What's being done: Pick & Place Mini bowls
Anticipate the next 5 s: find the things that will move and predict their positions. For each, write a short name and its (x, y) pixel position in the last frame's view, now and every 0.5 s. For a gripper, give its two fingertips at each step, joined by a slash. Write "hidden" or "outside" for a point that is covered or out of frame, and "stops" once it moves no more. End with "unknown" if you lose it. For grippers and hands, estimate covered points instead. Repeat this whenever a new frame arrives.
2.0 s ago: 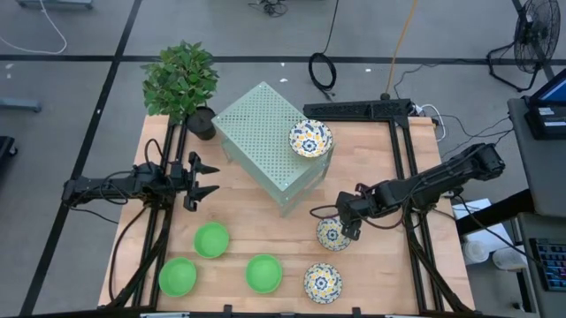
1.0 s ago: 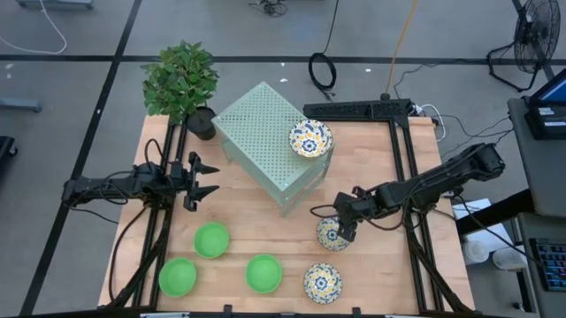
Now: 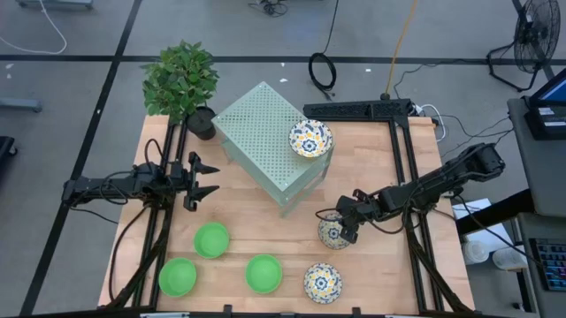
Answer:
blue and yellow patterned bowl: (323, 283) (323, 283) (323, 283) (323, 283) (323, 283) (323, 283) (323, 283) (323, 283) (321, 278) (318, 271) (317, 269)
robot's right gripper: (338, 222)/(340, 216) (338, 221)/(340, 214) (337, 219)/(339, 212) (340, 260)/(334, 251) (327, 289)/(324, 278) (333, 297)/(329, 287) (335, 304)/(330, 295) (334, 305)/(330, 295) (328, 298)/(326, 290) (327, 287)/(326, 282) (325, 290)/(324, 284)

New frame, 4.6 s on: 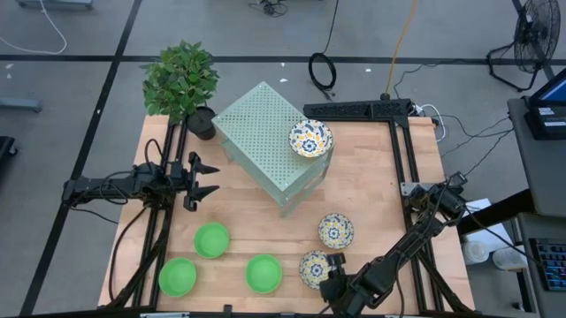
blue and yellow patterned bowl: (317, 269) (317, 269) (317, 269) (317, 269) (318, 270) (318, 270) (321, 272) (321, 272) (320, 272) (321, 270) (318, 250)
robot's right gripper: (326, 288)/(326, 283) (324, 291)/(324, 284) (315, 269)/(314, 262) (314, 254)/(313, 247) (317, 254)/(316, 248) (319, 256)/(318, 249) (318, 253)/(318, 252) (316, 256)/(316, 256) (315, 255)/(315, 255) stops

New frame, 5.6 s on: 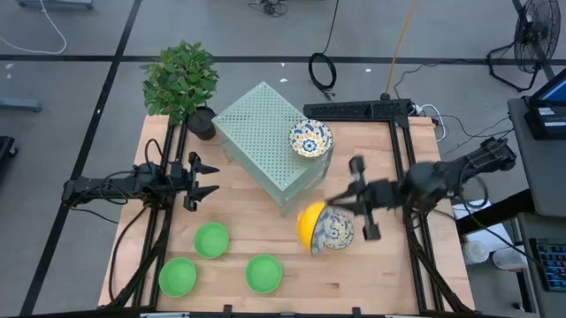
blue and yellow patterned bowl: (316, 227) (306, 162) (289, 117) (285, 104) (302, 105) (309, 109) (312, 115) (314, 119) (317, 125) (318, 131) (315, 134)
robot's right gripper: (326, 202)/(326, 202) (321, 127)/(321, 127) (300, 87)/(300, 87) (296, 76)/(296, 76) (312, 76)/(312, 76) (319, 91)/(319, 91) (321, 99)/(321, 99) (321, 99)/(321, 99) (322, 105)/(322, 105) (323, 109)/(323, 109) (319, 115)/(319, 115)

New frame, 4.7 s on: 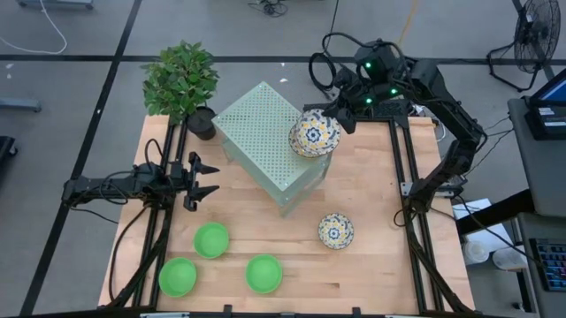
robot's right gripper: (322, 112)/(322, 112) (318, 116)/(318, 116) (319, 116)/(319, 116) (316, 118)/(316, 118) (315, 117)/(315, 115) (312, 114)/(313, 111) (304, 114)/(304, 109) (308, 149)/(307, 143) (345, 198)/(343, 193) (355, 206)/(353, 202) (367, 210)/(365, 207)

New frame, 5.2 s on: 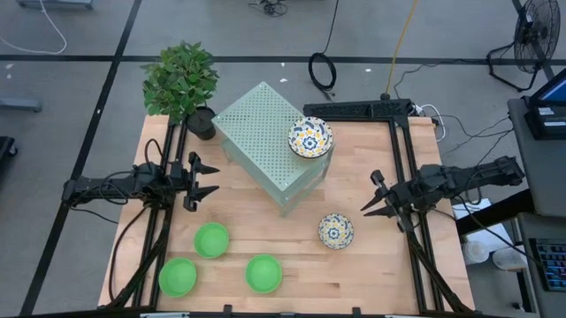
robot's right gripper: (365, 213)/(363, 209) (349, 215)/(346, 207) (338, 223)/(336, 214) (336, 217)/(335, 210) (338, 215)/(338, 208) (338, 218)/(338, 211) (339, 220)/(338, 212) (339, 219)/(338, 212) (337, 218)/(337, 211) stops

